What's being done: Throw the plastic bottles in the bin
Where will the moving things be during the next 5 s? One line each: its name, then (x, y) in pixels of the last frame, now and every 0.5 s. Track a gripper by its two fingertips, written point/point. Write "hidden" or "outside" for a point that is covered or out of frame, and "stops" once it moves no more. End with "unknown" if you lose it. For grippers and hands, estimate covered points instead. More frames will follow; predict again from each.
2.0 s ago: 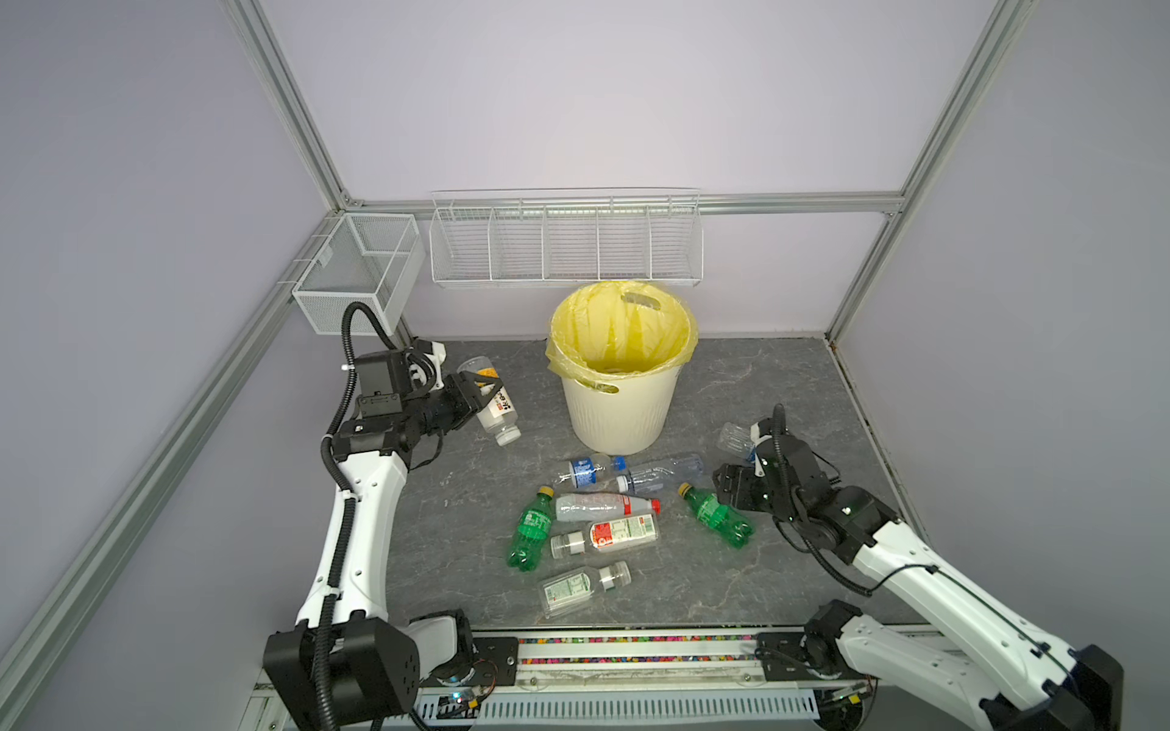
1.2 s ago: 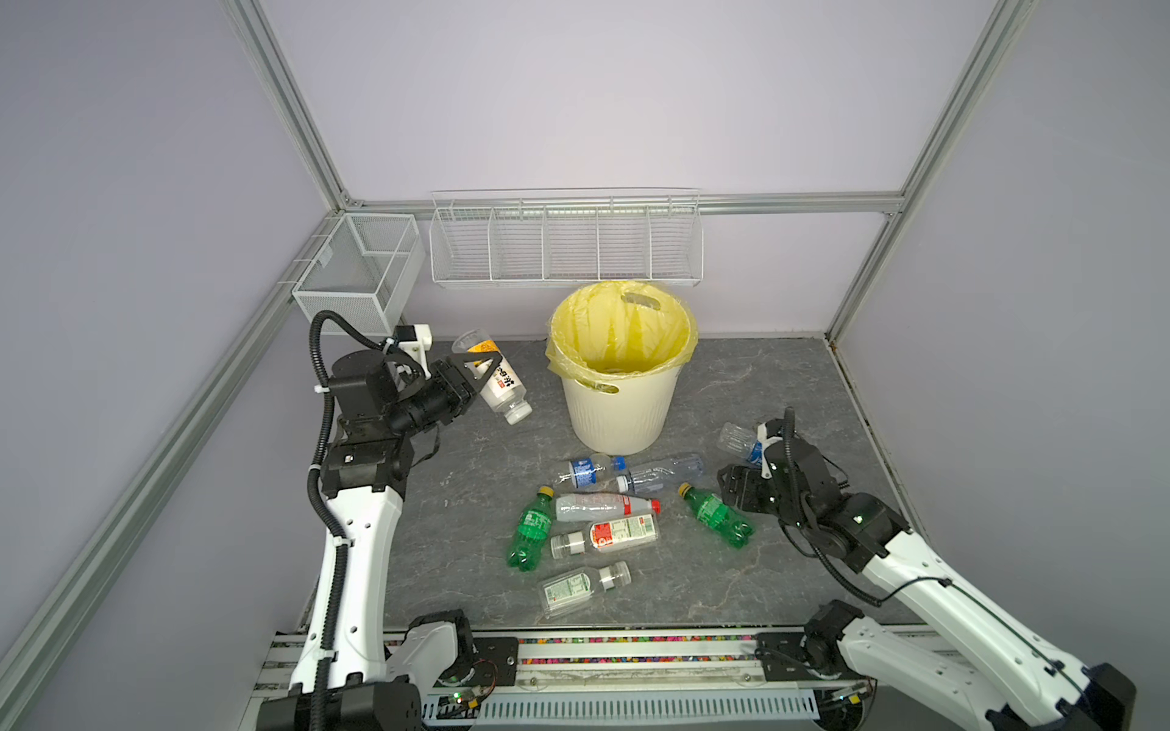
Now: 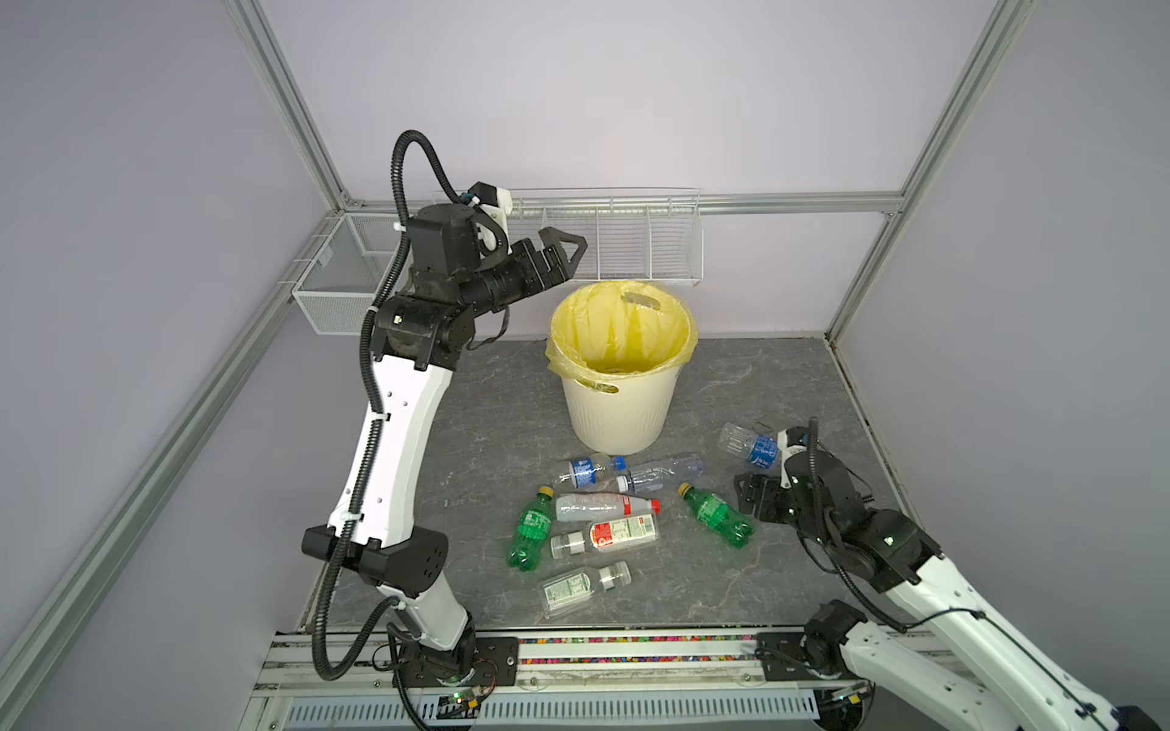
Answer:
green bottle with yellow cap: (718, 517) (718, 517) (718, 517) (718, 517) (718, 517) (718, 517) (717, 517) (714, 518) (717, 513) (726, 504) (729, 471)
robot's left gripper: (545, 265)/(587, 245) (524, 354)/(561, 332) (503, 377)/(544, 362) (485, 408)/(529, 391) (477, 408)/(520, 390) (467, 418)/(511, 398) (465, 422)/(508, 402) (462, 424)/(505, 403) (461, 428)/(504, 407) (462, 433)/(505, 411) (465, 444)/(507, 420)
robot's right gripper: (736, 480)/(779, 485) (726, 491)/(769, 488) (719, 496)/(761, 489) (708, 504)/(749, 497) (703, 512)/(743, 506) (702, 513)/(742, 508) (701, 522)/(743, 516) (696, 533)/(730, 525) (698, 538)/(725, 531) (714, 526)/(741, 521) (716, 496)/(743, 490)

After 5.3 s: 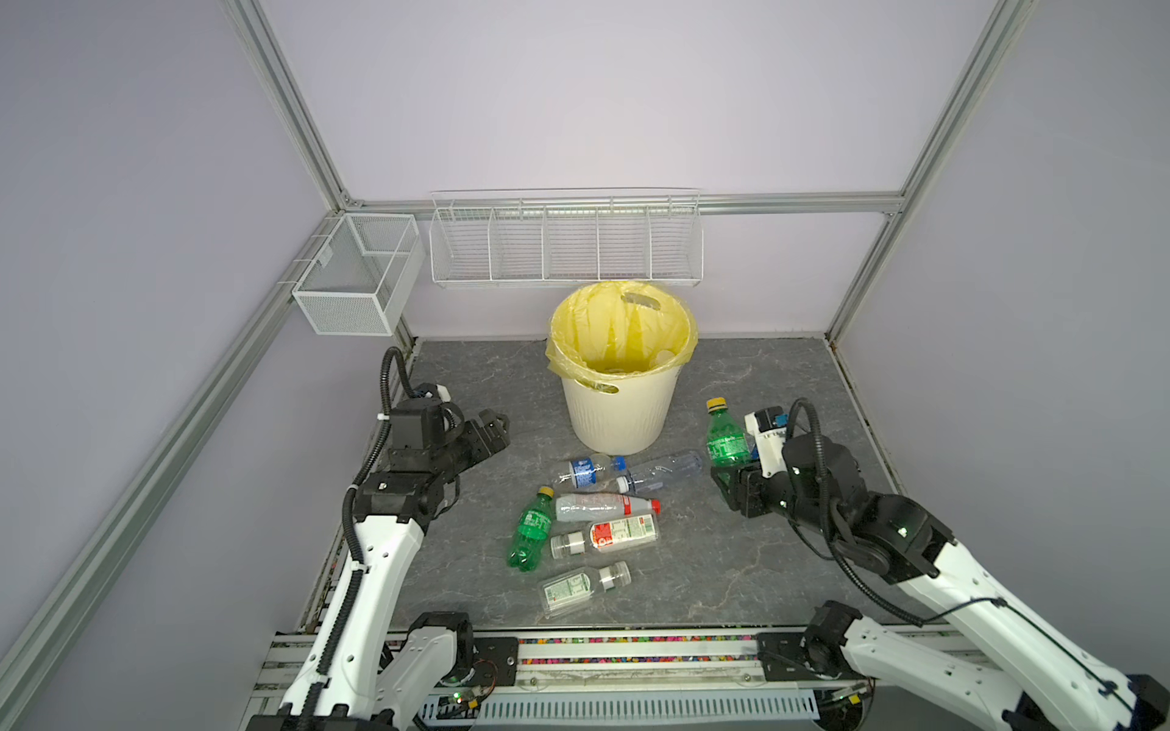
green bottle with yellow cap: (729, 450) (717, 398) (695, 356) hidden hidden hidden hidden hidden hidden hidden hidden
robot's left gripper: (464, 444)/(506, 420) (461, 434)/(504, 411) (459, 434)/(502, 410) (463, 440)/(505, 416) (461, 437)/(504, 415) (467, 438)/(509, 416) (495, 463)/(534, 442) (506, 487)/(545, 467) (514, 497)/(554, 480) (519, 510)/(558, 497) (518, 524)/(556, 513)
robot's right gripper: (713, 471)/(740, 465) (699, 422)/(727, 415) (692, 412)/(721, 405) (625, 302)/(667, 298) (678, 356)/(719, 348) (677, 399)/(716, 391) (685, 433)/(724, 428) (689, 446)/(728, 443) (690, 456)/(728, 454) stops

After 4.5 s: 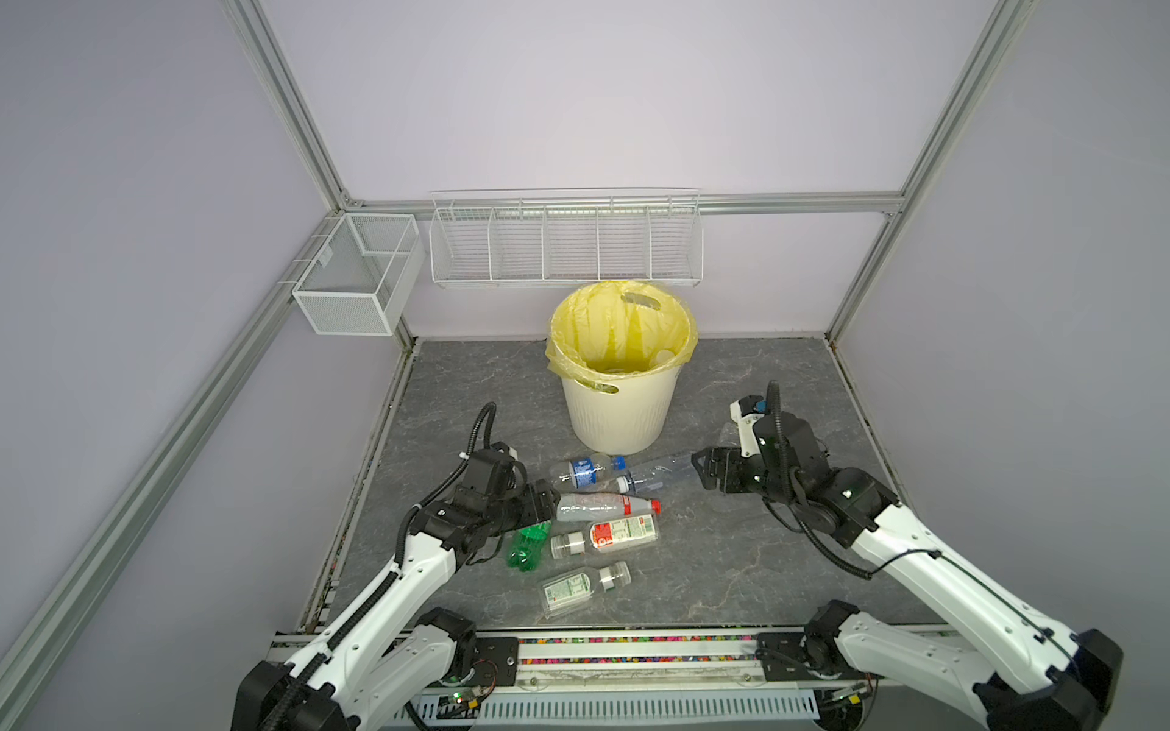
green bottle with yellow cap: (532, 530) (532, 530) (532, 530) (528, 530) (531, 523) (528, 515) (520, 504) (518, 479) (515, 445) (509, 403) (500, 408)
robot's left gripper: (519, 510)/(558, 497) (518, 524)/(556, 513) (514, 532)/(550, 520) (516, 530)/(548, 517) (521, 525)/(548, 514) (519, 520)/(544, 510) (507, 503)/(533, 492) (507, 477)/(532, 466) (504, 444)/(529, 433) (498, 392)/(524, 381) (490, 394)/(517, 384)
robot's right gripper: (693, 458)/(732, 457) (691, 461)/(730, 460) (689, 463)/(729, 463) (690, 464)/(729, 464) (694, 473)/(733, 473) (697, 480)/(735, 481) (702, 489)/(741, 490) (709, 494)/(748, 496) (722, 498)/(763, 502) stops

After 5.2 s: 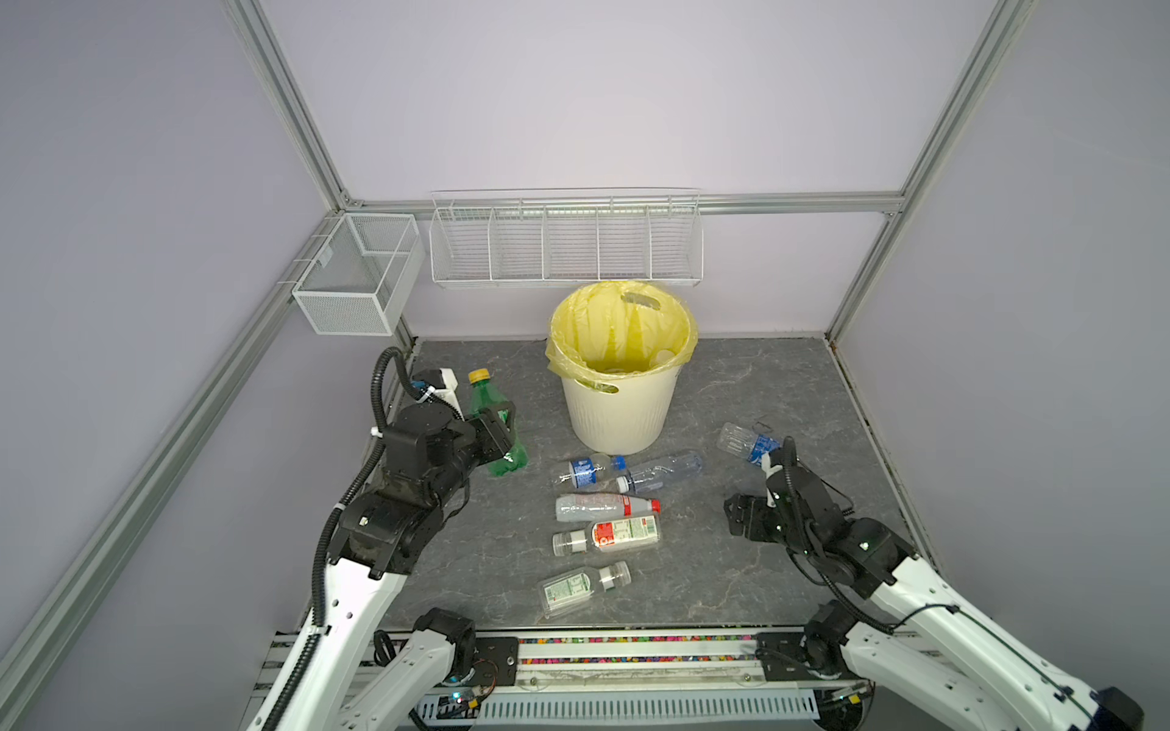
green bottle with yellow cap: (495, 424) (523, 358) (619, 345) (634, 354) stops
robot's left gripper: (484, 417)/(510, 406) (505, 377)/(530, 366) (581, 271)/(621, 249) (547, 296)/(591, 279) (519, 356)/(561, 339) (520, 390)/(561, 374) (500, 411)/(542, 393) (498, 435)/(538, 414) stops
robot's right gripper: (726, 504)/(767, 508) (725, 504)/(767, 508) (728, 498)/(770, 503) (736, 489)/(781, 494) (741, 484)/(788, 485) (743, 480)/(790, 475) (747, 471)/(792, 466) (738, 453)/(779, 442) (745, 431)/(782, 421) (739, 436)/(772, 427) (727, 449)/(760, 437)

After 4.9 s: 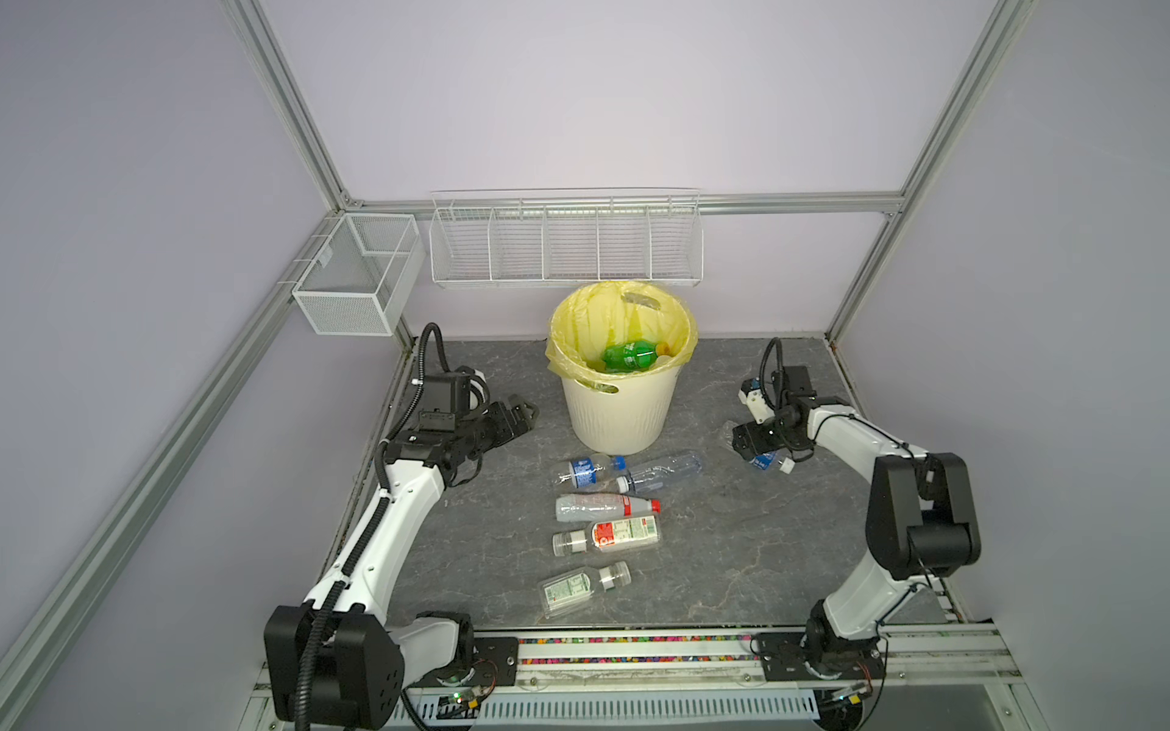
clear bottle with blue label and white cap: (757, 450) (739, 470) (729, 471) (725, 471) (722, 471) (729, 473) (730, 477) (711, 477) (726, 458) (741, 437) (747, 422)
robot's left gripper: (499, 432)/(537, 411) (497, 431)/(536, 410) (496, 431)/(535, 411) (493, 432)/(533, 411) (487, 430)/(528, 410) (487, 430)/(528, 410) (489, 430)/(529, 410) (484, 430)/(525, 410) (489, 432)/(528, 410) (510, 450)/(548, 430) (509, 456)/(548, 436)
robot's right gripper: (733, 447)/(766, 436) (713, 465)/(748, 456) (717, 466)/(755, 463) (714, 471)/(752, 469) (704, 475)/(745, 471) (712, 478)/(741, 475) (716, 479)/(743, 479) (692, 487)/(716, 484) (709, 464)/(735, 462) (722, 437)/(748, 436) (734, 435)/(761, 433)

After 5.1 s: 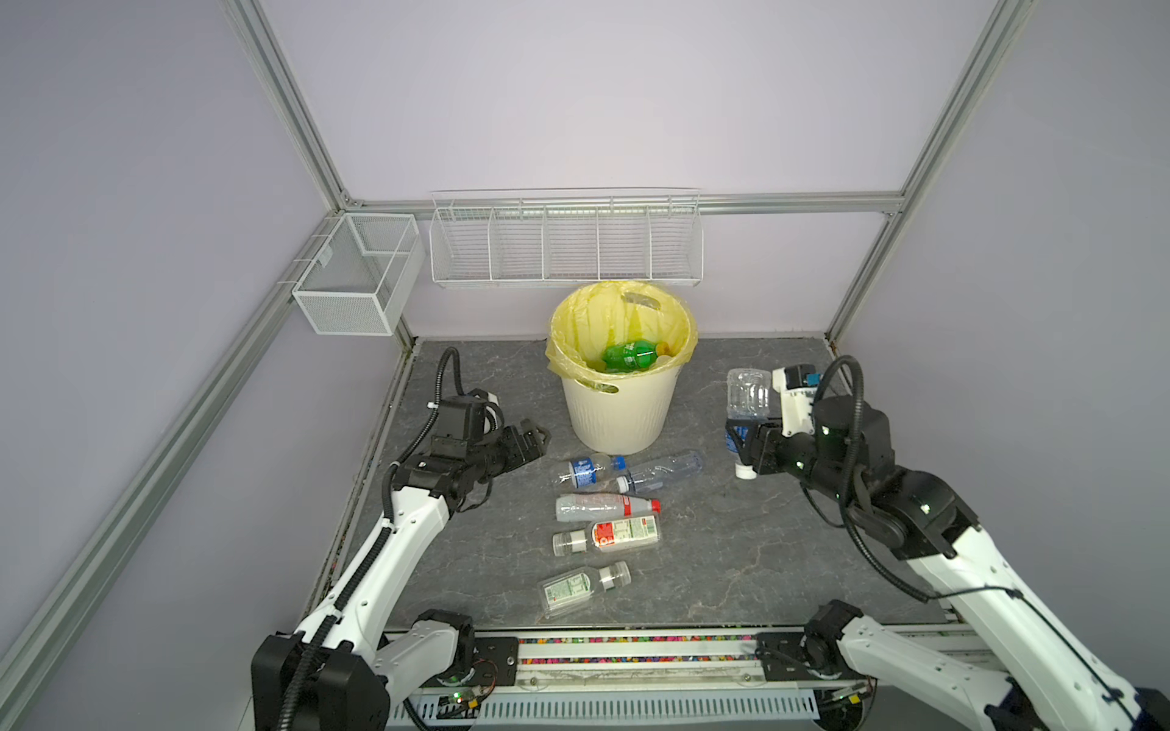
clear bottle with blue label and white cap: (748, 418) (647, 302) hidden hidden hidden hidden hidden hidden hidden hidden hidden
robot's left gripper: (509, 455)/(548, 436) (517, 455)/(554, 434) (517, 445)/(553, 424) (521, 450)/(558, 435) (559, 490)/(598, 487) (580, 499)/(621, 513) (597, 504)/(639, 530) (614, 509)/(653, 543) (621, 508)/(657, 546) (622, 507)/(657, 546) (628, 517)/(655, 553)
robot's right gripper: (728, 424)/(754, 422) (629, 274)/(672, 273) (675, 344)/(717, 338) (715, 431)/(760, 426) (720, 477)/(761, 479) (724, 491)/(764, 494) (738, 498)/(780, 502) (742, 499)/(784, 504) (743, 500)/(785, 506) (749, 504)/(791, 510) (753, 507)/(796, 513)

